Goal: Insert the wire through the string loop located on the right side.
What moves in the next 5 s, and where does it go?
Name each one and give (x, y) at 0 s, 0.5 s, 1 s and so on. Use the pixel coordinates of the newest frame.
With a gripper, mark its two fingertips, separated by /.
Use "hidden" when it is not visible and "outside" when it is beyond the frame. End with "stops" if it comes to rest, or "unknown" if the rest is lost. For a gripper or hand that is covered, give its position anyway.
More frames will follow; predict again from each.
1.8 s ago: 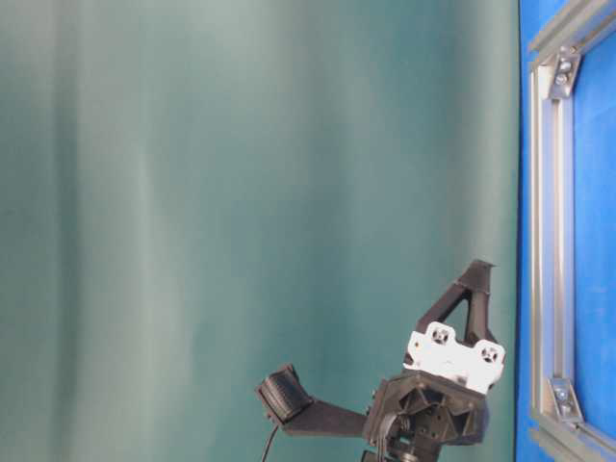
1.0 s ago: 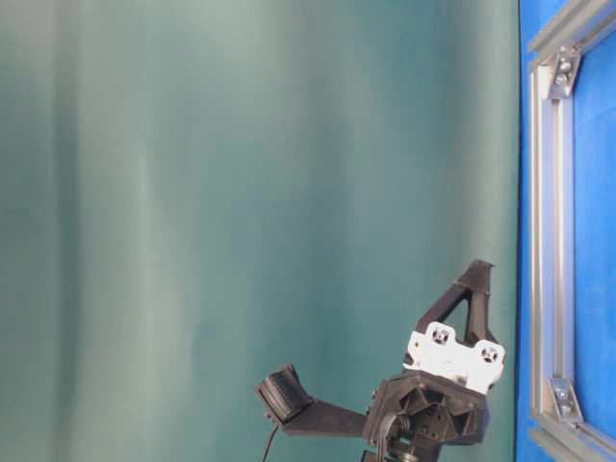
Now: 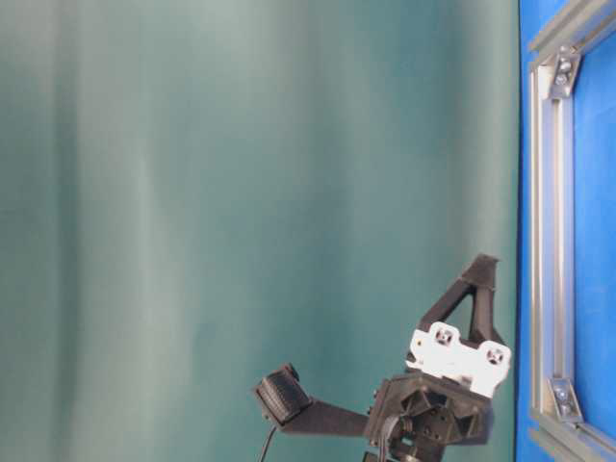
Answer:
left gripper: (492, 258)/(487, 256) (539, 230)/(532, 228) (571, 216)/(564, 214) outside outside outside outside outside outside outside outside

